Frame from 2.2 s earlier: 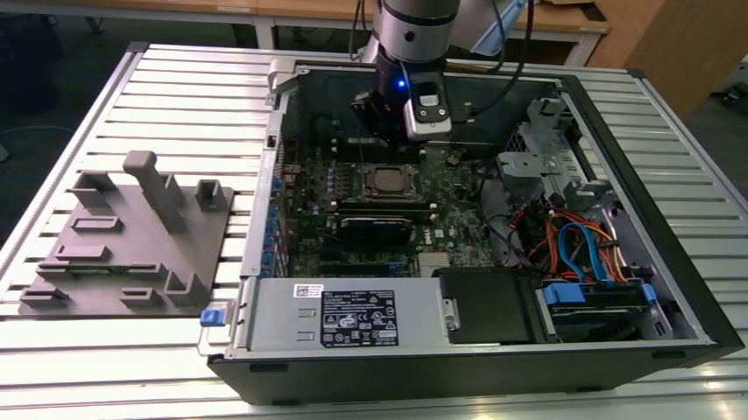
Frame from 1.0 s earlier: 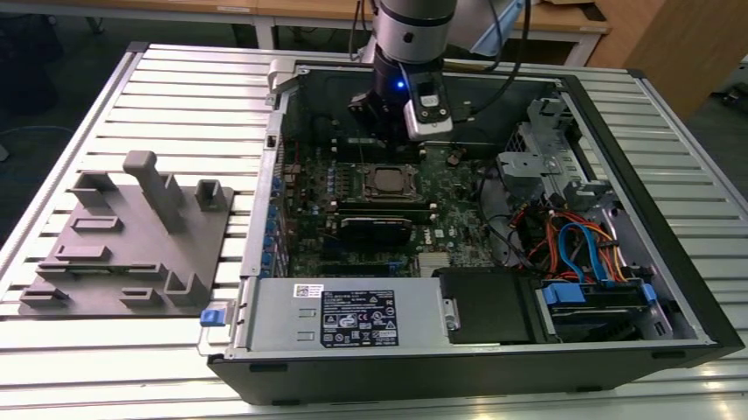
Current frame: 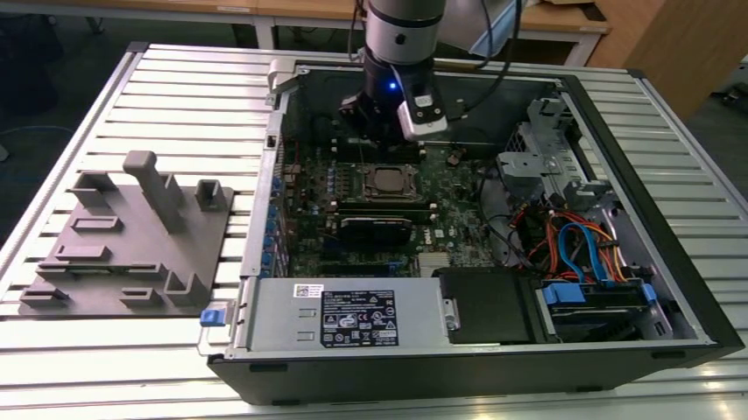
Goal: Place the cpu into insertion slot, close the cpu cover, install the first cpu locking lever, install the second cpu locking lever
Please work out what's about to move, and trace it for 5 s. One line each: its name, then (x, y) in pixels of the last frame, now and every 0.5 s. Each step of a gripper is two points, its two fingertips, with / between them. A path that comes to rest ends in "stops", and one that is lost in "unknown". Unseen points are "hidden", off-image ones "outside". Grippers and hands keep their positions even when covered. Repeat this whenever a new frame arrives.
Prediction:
gripper: (380, 166)/(380, 166) (379, 167)/(378, 167) (370, 167)/(370, 167) (364, 167)/(364, 167) (364, 167)/(364, 167) (364, 167)/(364, 167) (363, 167)/(363, 167) (361, 167)/(361, 167) (356, 167)/(356, 167) stops

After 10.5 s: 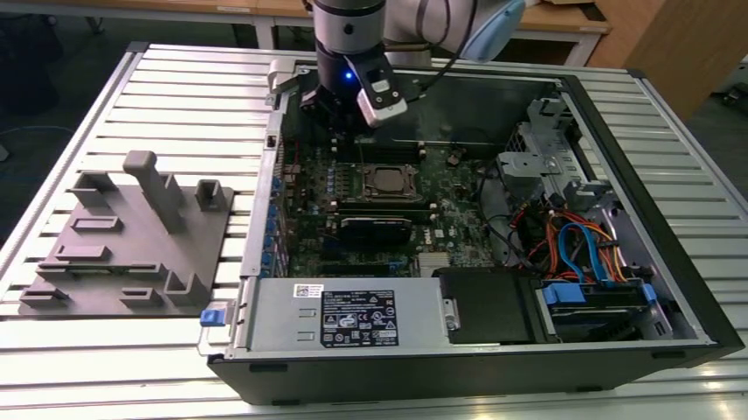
metal cpu locking lever: (361, 150) (361, 150) (361, 150) (361, 150) (366, 152) (374, 154) (382, 156) stops
gripper: (349, 157)/(349, 157) (349, 153)/(349, 153) (349, 151)/(349, 151) (350, 149)/(350, 149) (356, 149)/(356, 149) (363, 149)/(363, 149) (369, 149)/(369, 149) stops

